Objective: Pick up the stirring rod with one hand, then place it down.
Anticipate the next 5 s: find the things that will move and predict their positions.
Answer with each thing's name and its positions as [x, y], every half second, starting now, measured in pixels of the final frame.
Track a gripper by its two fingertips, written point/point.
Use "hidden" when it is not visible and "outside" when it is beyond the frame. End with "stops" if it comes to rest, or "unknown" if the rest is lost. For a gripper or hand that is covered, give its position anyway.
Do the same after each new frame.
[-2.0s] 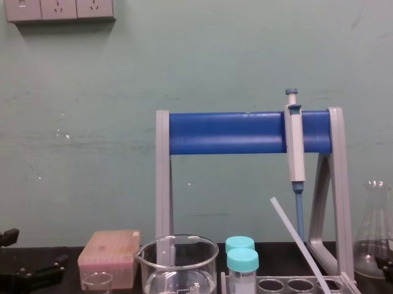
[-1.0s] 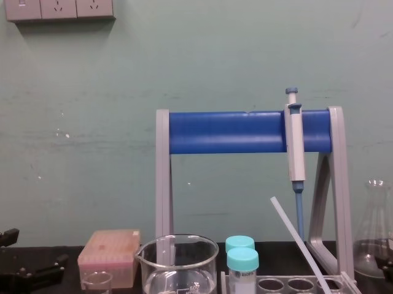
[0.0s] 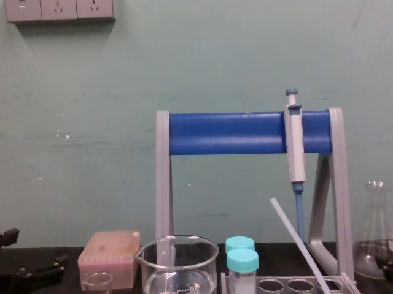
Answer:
white translucent stirring rod: [311, 263] [311, 263] [311, 263] [311, 263] [311, 263] [311, 263] [311, 263] [311, 263] [315, 261] [318, 258] [312, 236]
right gripper: [378, 262]/[392, 239] [379, 261]/[392, 238] [365, 245]/[392, 222] [330, 237]/[365, 213] [287, 242]/[318, 216] [275, 245]/[306, 220] [273, 246]/[302, 225] [277, 243]/[298, 227] [285, 238]/[294, 231] [289, 234]/[294, 230] [284, 207]/[289, 203]

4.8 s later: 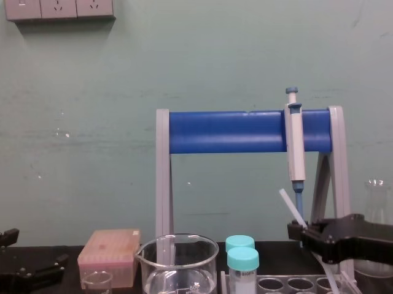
white translucent stirring rod: [318, 255] [304, 208] [323, 189] [341, 170] [346, 167] stops
right gripper: [290, 230]/[295, 227] [274, 171]/[279, 168] [297, 153]/[303, 150] [320, 135]/[326, 131] [325, 133]/[331, 129] stops

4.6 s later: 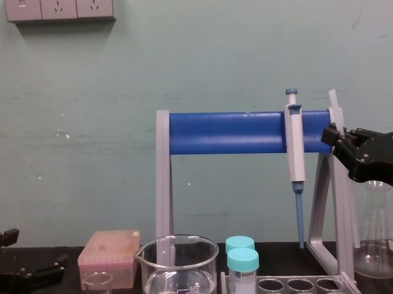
white translucent stirring rod: [346, 168] [346, 168] [346, 168] [345, 168] [340, 166] [330, 177] [325, 194] [321, 209] [318, 229] [313, 249] [312, 252]
right gripper: [324, 135]/[332, 130] [324, 135]/[332, 130] [324, 135]/[332, 130] [323, 134]/[331, 129] [318, 130]/[325, 126] [307, 141]/[314, 137] [299, 156]/[306, 152] [295, 171]/[301, 167] [290, 194]/[297, 190] [285, 221]/[291, 216] [284, 224]/[290, 220]

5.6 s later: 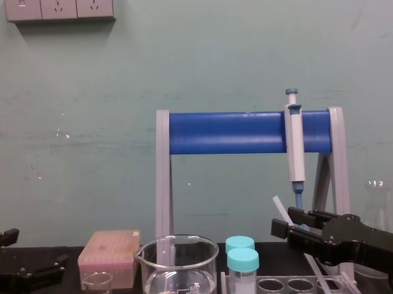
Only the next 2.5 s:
right gripper: [274, 227]/[290, 214] [272, 220]/[297, 201] [308, 184]/[344, 166] [353, 195]/[391, 183] [361, 224]/[392, 209] [361, 223]/[392, 208]

